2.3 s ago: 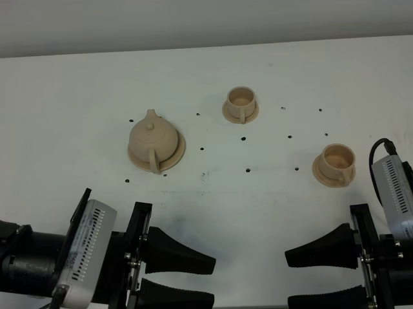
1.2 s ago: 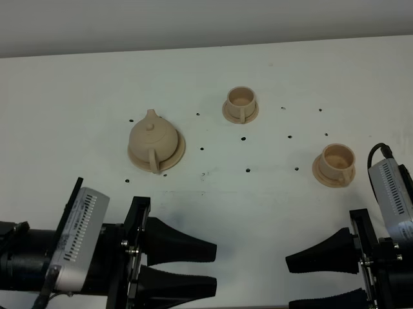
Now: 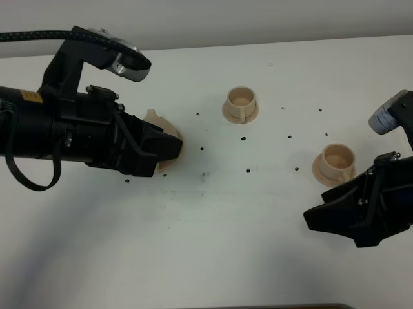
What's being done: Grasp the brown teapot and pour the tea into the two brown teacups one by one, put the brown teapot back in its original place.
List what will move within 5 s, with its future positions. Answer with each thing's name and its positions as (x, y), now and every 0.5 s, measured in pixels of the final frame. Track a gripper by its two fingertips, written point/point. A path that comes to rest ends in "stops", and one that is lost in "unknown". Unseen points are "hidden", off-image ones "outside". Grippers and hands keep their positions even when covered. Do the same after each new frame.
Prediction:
left gripper: (181, 144)/(178, 153) (152, 116)/(149, 129) (138, 108)/(142, 119) (129, 104)/(141, 113) (120, 101)/(140, 107) (136, 117)/(157, 120) (151, 131)/(171, 132) (161, 138)/(182, 140) (170, 147)/(193, 151) (144, 150)/(169, 154) (139, 159)/(164, 161)
right gripper: (322, 196)/(306, 219) (385, 188)/(372, 211) outside outside outside outside outside outside outside outside outside

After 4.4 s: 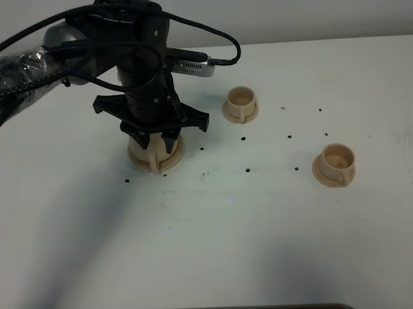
brown teapot: (153, 140) (153, 140) (153, 140) (153, 140) (153, 140) (153, 140) (153, 140) (154, 137) (156, 129) (180, 123) (237, 122)
left gripper: (145, 149)/(170, 153) (140, 158)/(165, 160) (136, 167)/(159, 167) (138, 164)/(161, 163) (139, 163)/(163, 162) (142, 166)/(162, 165) (146, 165)/(159, 165) (147, 162)/(157, 161) (144, 153)/(154, 154) (159, 143)/(168, 147) (204, 132)/(211, 137)

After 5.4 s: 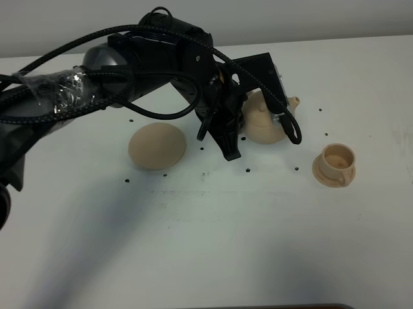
brown teapot: (265, 118) (283, 122) (298, 125) (307, 124) (308, 126) (309, 128) (310, 126) (311, 125) (313, 121) (315, 117) (318, 115)
left gripper: (232, 126)/(237, 132) (252, 124)/(255, 131) (269, 122)/(269, 130) (279, 115)/(278, 123) (282, 114)/(279, 121) (284, 114)/(281, 121) (286, 111)/(282, 117) (289, 106)/(284, 111) (293, 100)/(287, 105) (297, 95)/(291, 100) (301, 91)/(294, 96)

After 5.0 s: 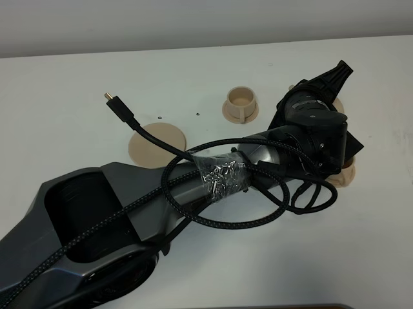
brown teapot: (318, 115) (318, 114) (319, 113) (320, 113) (322, 111) (323, 112) (323, 112) (325, 113) (327, 113) (323, 116) (315, 125)
left gripper: (301, 91)/(294, 96) (303, 90)/(297, 94) (305, 89)/(298, 93) (306, 88)/(299, 92) (309, 86)/(302, 90) (310, 86)/(303, 89) (312, 86)/(305, 89) (314, 86)/(307, 89) (317, 86)/(310, 88) (312, 89)/(305, 92) (298, 102)/(292, 106)

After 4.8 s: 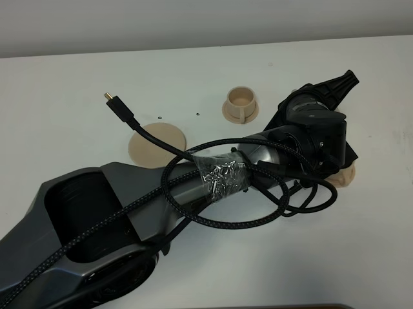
brown teapot: (317, 120) (311, 134) (307, 148) (303, 169) (306, 174) (238, 102) (176, 76) (193, 77) (200, 76) (208, 73) (210, 72)
left gripper: (303, 95)/(296, 99) (289, 116)/(284, 121) (279, 140)/(278, 147) (271, 174)/(274, 181) (275, 182)/(279, 189) (207, 110)/(211, 116) (145, 83)/(150, 89) (164, 72)/(165, 80) (173, 65)/(172, 73) (184, 58)/(180, 64) (188, 54)/(184, 60)

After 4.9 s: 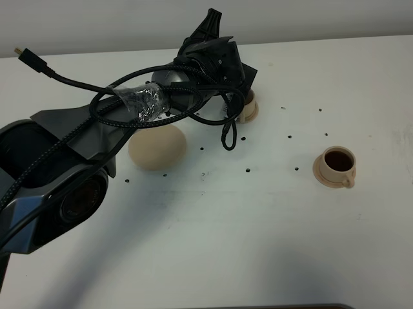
brown teapot: (210, 72) (211, 72) (212, 73) (213, 72) (215, 69) (216, 65) (216, 62) (218, 61) (219, 60) (221, 57) (223, 55)
left gripper: (187, 55)/(183, 61) (189, 54)/(185, 59) (192, 52)/(187, 58) (194, 51)/(189, 56) (198, 47)/(192, 51) (200, 42)/(194, 47) (201, 38)/(195, 43) (206, 36)/(199, 40) (209, 35)/(202, 38) (212, 30)/(205, 33) (215, 27)/(208, 30)

